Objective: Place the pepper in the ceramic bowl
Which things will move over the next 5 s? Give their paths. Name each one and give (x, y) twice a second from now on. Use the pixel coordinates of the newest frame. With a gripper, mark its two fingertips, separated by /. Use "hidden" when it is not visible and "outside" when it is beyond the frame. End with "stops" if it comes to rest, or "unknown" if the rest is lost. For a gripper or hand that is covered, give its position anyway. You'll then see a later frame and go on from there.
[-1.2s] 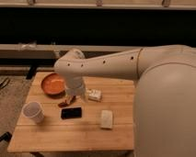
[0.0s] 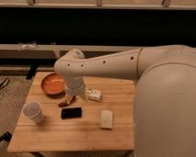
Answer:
robot's right gripper: (69, 104)/(88, 101) (69, 104)/(88, 101) (69, 104)/(88, 101) (68, 103)/(87, 101) (59, 103)/(76, 100) (58, 99)/(74, 97) (58, 99)/(73, 98) (58, 102)/(74, 102) (60, 103)/(75, 103) (63, 104)/(72, 103) (65, 101)/(66, 100)

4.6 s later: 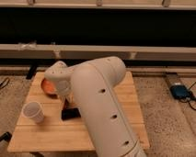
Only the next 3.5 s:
dark red pepper: (66, 104) (63, 99) (59, 92) (56, 85) hidden hidden hidden hidden
robot's right gripper: (64, 103)/(71, 103) (64, 99)/(66, 99) (60, 92)/(61, 92) (54, 86)/(61, 85) (49, 84)/(66, 81) (47, 83)/(66, 80) stops

